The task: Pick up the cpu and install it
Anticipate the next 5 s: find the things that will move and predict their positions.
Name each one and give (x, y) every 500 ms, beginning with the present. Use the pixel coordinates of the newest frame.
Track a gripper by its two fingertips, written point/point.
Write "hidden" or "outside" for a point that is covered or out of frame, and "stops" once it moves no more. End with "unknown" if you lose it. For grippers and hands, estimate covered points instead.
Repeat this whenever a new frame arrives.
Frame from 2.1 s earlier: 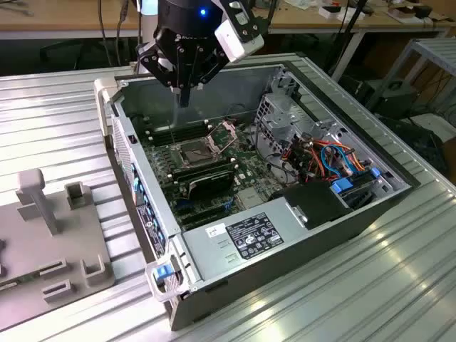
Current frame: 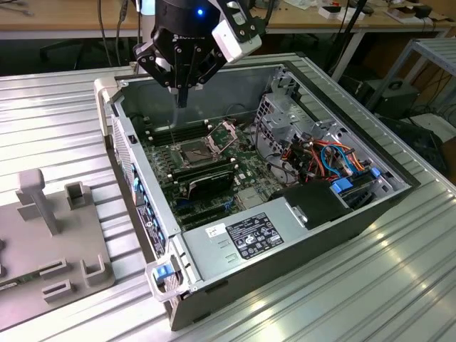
gripper: (181, 105)/(180, 105) (180, 105)/(180, 105) (179, 105)/(179, 105) (177, 105)/(177, 105) (175, 106)/(174, 106) (174, 106)/(174, 106) (173, 106)/(173, 106) (170, 107)/(169, 107) (165, 107)/(164, 107) (160, 108)/(160, 108) (156, 109)/(155, 109)

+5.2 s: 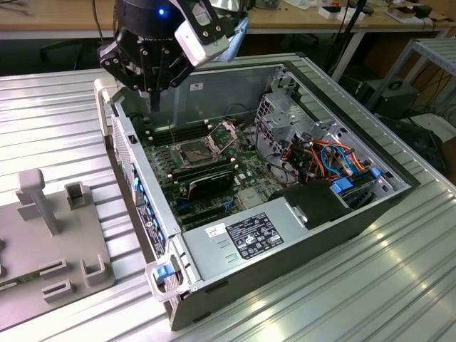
gripper: (154, 109)/(153, 109) (148, 110)/(148, 110) (143, 111)/(143, 111) (138, 112)/(138, 112) (134, 112)/(134, 112) (130, 113)/(129, 113) (125, 114)/(124, 114) (120, 115)/(120, 115) (115, 116)/(114, 116) (110, 116)/(110, 116) (106, 117)/(105, 117)

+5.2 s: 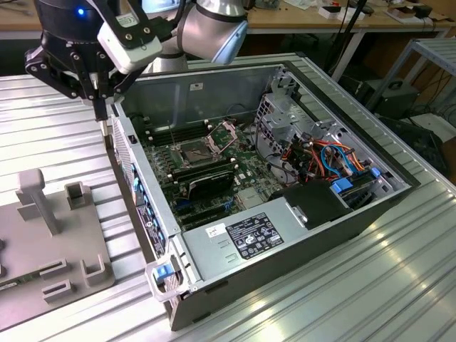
gripper: (104, 117)/(103, 117) (98, 118)/(97, 118) (92, 119)/(91, 119) (85, 121)/(85, 121) (79, 122)/(78, 122) (73, 122)/(73, 123) (68, 123)/(68, 123) (64, 124)/(63, 124) (59, 125)/(58, 125) (54, 126)/(53, 126) (48, 127)/(48, 127)

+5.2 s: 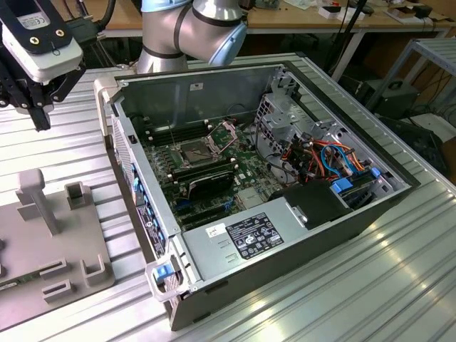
gripper: (46, 127)/(46, 127) (40, 128)/(40, 128) (36, 129)/(35, 129) (33, 129)/(32, 129) (33, 130)/(32, 130) (33, 131)/(32, 131) (29, 132)/(28, 132) (21, 134)/(21, 134) (13, 136)/(12, 137) (5, 138)/(4, 138) outside

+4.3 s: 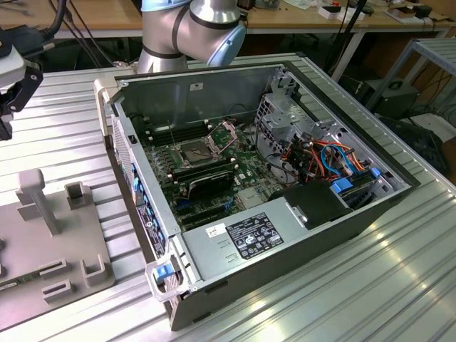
gripper: (8, 138)/(7, 138) (0, 139)/outside outside outside outside outside outside stops

